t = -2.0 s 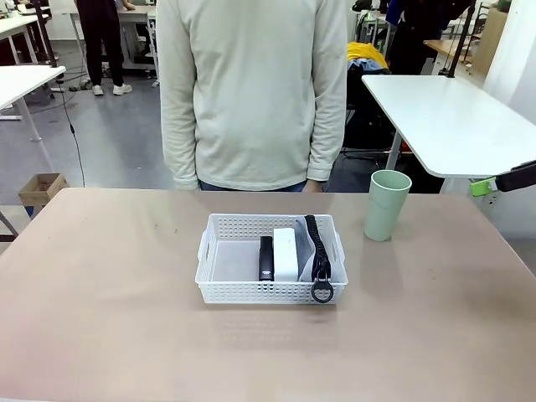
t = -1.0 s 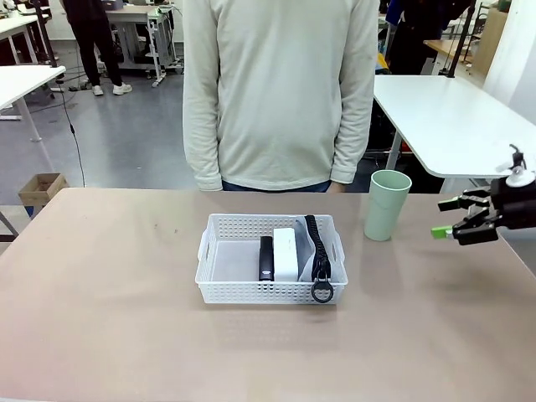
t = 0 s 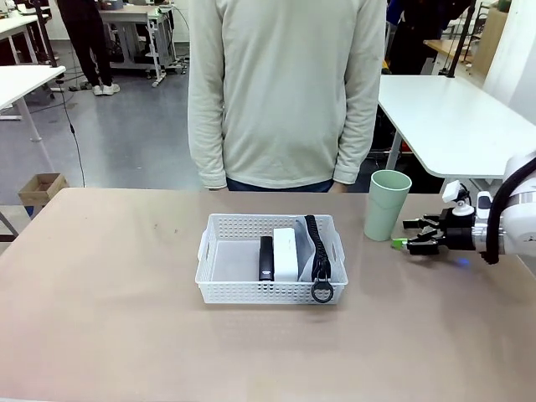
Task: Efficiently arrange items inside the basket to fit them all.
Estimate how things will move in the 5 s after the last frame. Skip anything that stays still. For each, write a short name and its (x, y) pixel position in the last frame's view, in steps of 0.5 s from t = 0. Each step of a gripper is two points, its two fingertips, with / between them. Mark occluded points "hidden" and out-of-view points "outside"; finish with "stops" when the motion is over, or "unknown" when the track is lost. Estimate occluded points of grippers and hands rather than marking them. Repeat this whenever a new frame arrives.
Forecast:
pale green cup: (386, 205) (384, 204) (384, 204) (383, 203) (383, 201) (381, 202) (382, 204) (424, 198) (461, 213) (431, 199) (331, 176)
robot's right gripper: (402, 226)/(392, 241) (387, 221)/(378, 237) (377, 216)/(368, 231) (377, 198)/(368, 211) (380, 187)/(371, 201) (369, 196)/(367, 199) (372, 196)/(368, 203) (415, 191)/(410, 199) (450, 207)/(442, 218) (432, 186)/(421, 198) (331, 175)/(303, 181)

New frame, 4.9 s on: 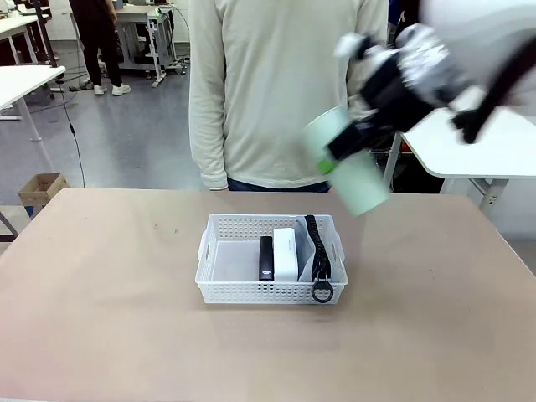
pale green cup: (346, 161) (270, 234) (272, 228) (247, 234) (227, 238) (229, 236) (229, 249) (233, 255) stops
robot's right gripper: (349, 160)/(326, 167) (278, 221)/(237, 231) (279, 218)/(238, 228) (253, 242)/(209, 243) (252, 233)/(212, 229) (251, 235)/(215, 232) (251, 248)/(215, 247) (254, 255)/(220, 255) stops

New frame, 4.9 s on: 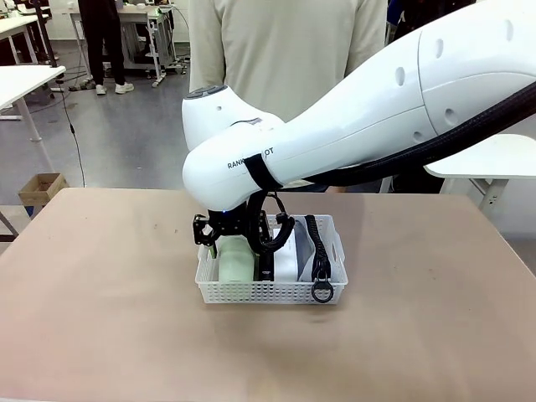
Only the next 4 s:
robot's right gripper: (256, 254)/(217, 255) (270, 225)/(226, 224) (346, 244)/(304, 222) (351, 246)/(311, 223) (351, 246)/(311, 223) (363, 253)/(329, 226) (410, 232)/(385, 191) (473, 209)/(477, 160) (471, 229)/(484, 188)

